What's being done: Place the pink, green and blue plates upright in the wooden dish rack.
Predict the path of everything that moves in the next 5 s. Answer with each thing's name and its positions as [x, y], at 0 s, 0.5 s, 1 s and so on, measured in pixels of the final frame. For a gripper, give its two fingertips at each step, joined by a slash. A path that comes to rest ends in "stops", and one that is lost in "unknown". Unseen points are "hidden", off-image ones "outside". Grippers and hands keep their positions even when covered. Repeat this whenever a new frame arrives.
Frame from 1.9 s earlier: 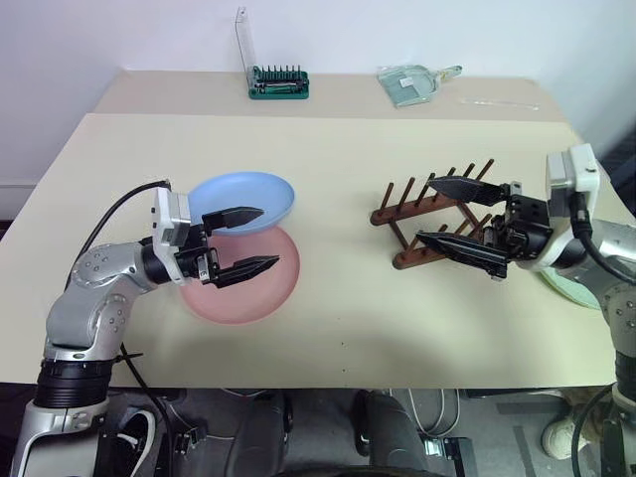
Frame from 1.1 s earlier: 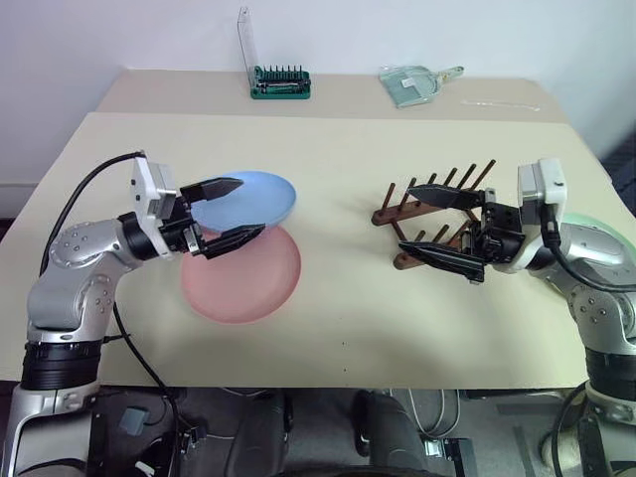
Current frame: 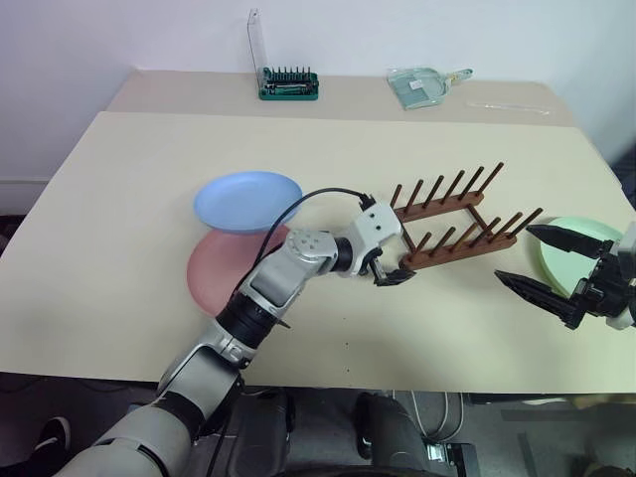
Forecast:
wooden dish rack: [452, 224] [452, 224] [449, 220] [447, 222] [445, 239] [444, 243] [444, 243] [440, 226] [435, 203] [428, 187] [425, 185]
green plate: [601, 266] [601, 266] [601, 266] [599, 266] [601, 266] [601, 266] [601, 266] [600, 266] [599, 266] [594, 263] [589, 259]
left gripper: [400, 236]/[416, 273] [407, 244]/[422, 283] [410, 257]/[419, 271] [392, 256]/[397, 267] [389, 260]/[392, 277] [383, 228]/[389, 259] [397, 274]/[402, 287] [398, 262]/[402, 269] [396, 230]/[398, 236] [393, 209]/[394, 215] [394, 200]/[404, 234]
right gripper: [525, 228]/[494, 272] [524, 228]/[489, 270] [522, 232]/[487, 274] [551, 255]/[516, 294] [555, 252]/[519, 290] [526, 254]/[500, 288] [486, 288]/[479, 297] [468, 272]/[464, 275] [455, 241]/[450, 245] [445, 221]/[440, 226] [460, 204]/[438, 235]

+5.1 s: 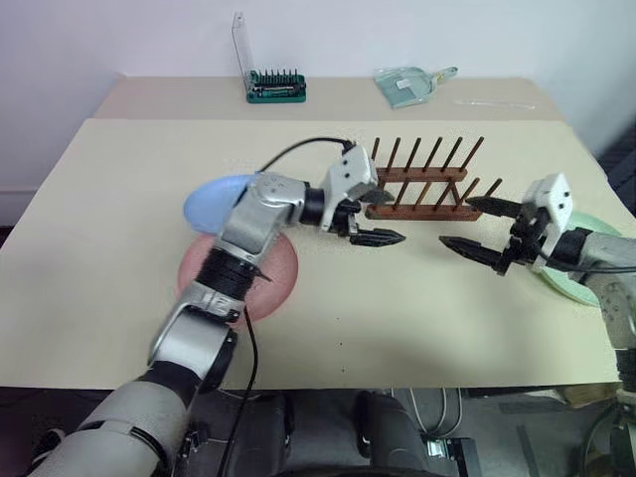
pink plate: [238, 274] [236, 276] [238, 274] [238, 273] [238, 273] [238, 273] [244, 283] [252, 299] [314, 190] [320, 59] [353, 15]
blue plate: [238, 206] [237, 206] [238, 204] [238, 203] [237, 203] [240, 203] [244, 203] [249, 203] stops
left gripper: [395, 198]/[406, 238] [277, 176]/[271, 232] [194, 201]/[194, 246] [159, 254]/[167, 269] [188, 254]/[162, 262] [210, 251]/[178, 259] [211, 267]/[202, 270] [209, 285]/[202, 288] [261, 196]/[256, 199] [278, 94]/[278, 101] [308, 61]/[308, 68]
right gripper: [464, 200]/[438, 237] [456, 185]/[432, 226] [445, 190]/[424, 231] [436, 195]/[415, 234] [431, 197]/[411, 235] [431, 202]/[411, 240] [433, 200]/[412, 237] [434, 197]/[412, 235] [469, 126]/[439, 175] [404, 141]/[404, 113] [375, 140]/[384, 88]

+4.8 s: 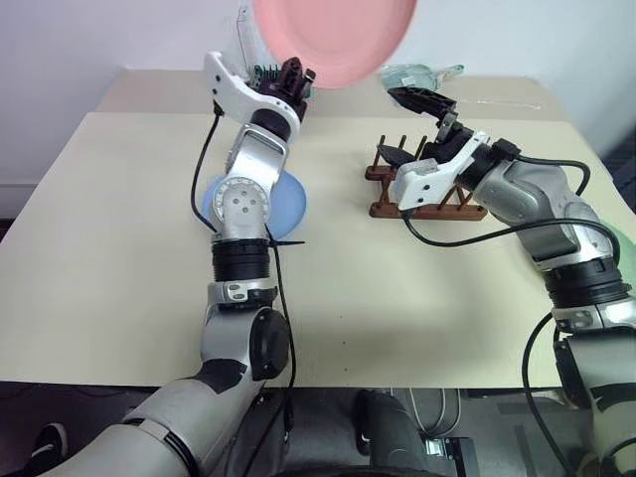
pink plate: [335, 11] [380, 22] [436, 20] [499, 9] [526, 42] [515, 80] [506, 111] [497, 142] [493, 148] stops
left gripper: [295, 58]/[297, 66] [327, 65]/[326, 73] [371, 65]/[352, 80] [422, 60]/[378, 86] [370, 132]/[337, 116] [341, 162]/[316, 131] [339, 164]/[315, 133] [337, 166]/[313, 136] [317, 164]/[291, 138] [283, 161]/[253, 142] [278, 169]/[252, 139]
right gripper: [377, 146]/[388, 90] [372, 130]/[380, 84] [396, 102]/[401, 73] [439, 68]/[441, 59] [522, 28]/[526, 19] [545, 43]/[546, 34] [538, 73]/[538, 63] [531, 103]/[529, 92] [557, 85]/[558, 54] [595, 40]/[601, 0] [566, 131]/[545, 112]

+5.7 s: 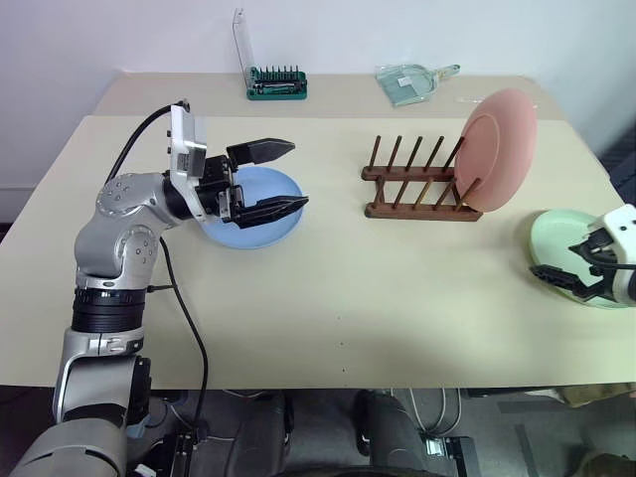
pink plate: [496, 150] [496, 150] [483, 146] [497, 149] stops
green plate: [588, 258] [591, 253] hidden [500, 55] [489, 96] [477, 108] [464, 129] [453, 144] stops
left gripper: [309, 199]/[296, 145] [313, 206]/[300, 152] [318, 193]/[302, 141] [311, 191]/[292, 142] [311, 193]/[292, 143] [310, 192]/[291, 142] [310, 189]/[290, 140] [310, 188]/[289, 140] [296, 185]/[273, 147] [228, 180]/[198, 182] [210, 184]/[186, 193]
right gripper: [567, 248]/[530, 268] [551, 260]/[544, 262] outside [555, 24]/[561, 14] [530, 75]/[533, 65] [509, 90]/[509, 81] [486, 116]/[484, 107] [493, 106]/[491, 79] [489, 99]/[487, 79] [413, 138]/[413, 173] [397, 143]/[396, 185]

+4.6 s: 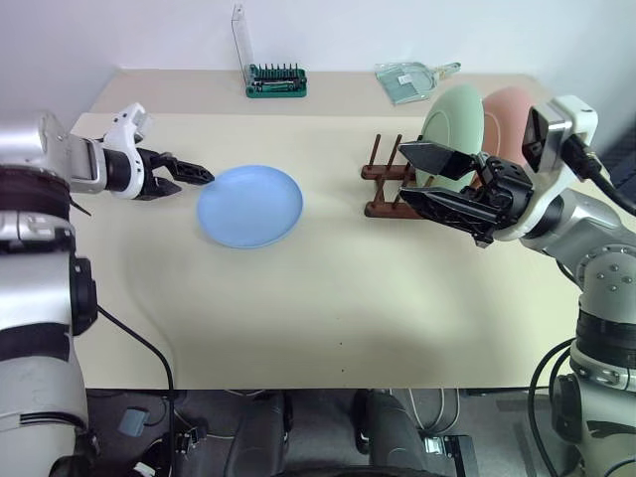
blue plate: [251, 207] [254, 208] [257, 209] [249, 112] [264, 17] [304, 15] [340, 24] [356, 22] [415, 68] [419, 84] [421, 102]
left gripper: [215, 179]/[183, 189] [211, 188]/[190, 197] [219, 210]/[211, 213] [208, 135]/[202, 140] [220, 56]/[221, 63] [250, 57]/[252, 65] [272, 50]/[266, 69] [271, 36]/[244, 58] [267, 93]/[229, 75] [275, 143]/[243, 105] [274, 150]/[243, 110]
right gripper: [397, 146]/[399, 192] [398, 143]/[395, 184] [399, 140]/[393, 178] [386, 129]/[370, 170] [332, 124]/[326, 111] [315, 125]/[315, 88] [321, 111]/[316, 99] [362, 63]/[362, 56] [418, 13]/[420, 8] [428, 41]/[426, 31] [431, 53]/[430, 44]

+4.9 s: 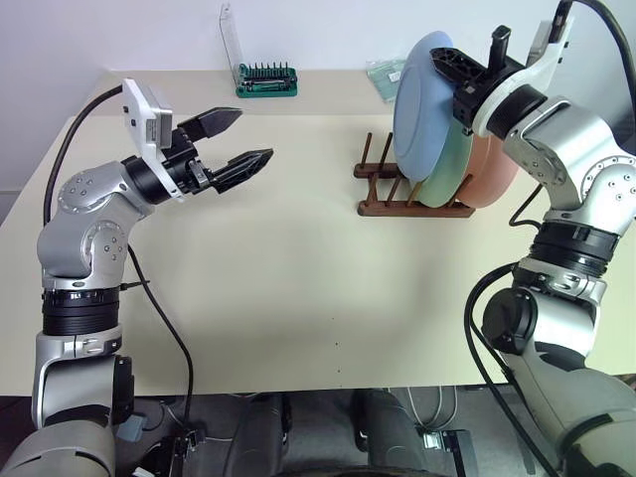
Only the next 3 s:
blue plate: [423, 106] [412, 84] [402, 133] [396, 145] stops
left gripper: [274, 150]/[243, 110] [275, 148]/[243, 109] [277, 145]/[244, 106] [277, 141]/[244, 103] [278, 139]/[244, 101] [279, 167]/[250, 126] [276, 227]/[258, 180]
right gripper: [432, 60]/[430, 51] [428, 29]/[426, 19] [413, 90]/[410, 81] [419, 90]/[406, 52] [418, 79]/[407, 37] outside [449, 167]/[443, 224]

